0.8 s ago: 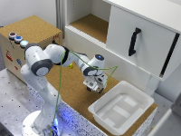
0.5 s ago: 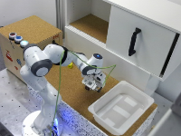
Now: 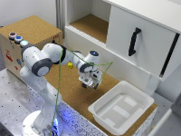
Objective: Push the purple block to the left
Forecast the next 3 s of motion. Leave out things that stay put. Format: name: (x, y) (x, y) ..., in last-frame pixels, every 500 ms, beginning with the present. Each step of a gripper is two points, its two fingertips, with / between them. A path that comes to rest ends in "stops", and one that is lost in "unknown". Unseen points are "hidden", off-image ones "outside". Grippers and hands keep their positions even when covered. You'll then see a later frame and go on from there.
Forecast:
purple block: (84, 85) (81, 83) (77, 81) (74, 80) stops
gripper: (89, 83)/(89, 83) (85, 80)/(85, 80) (81, 77)/(81, 77) (77, 74)/(77, 74) (74, 73)/(74, 73) (74, 72)/(74, 72) (76, 69)/(75, 68)

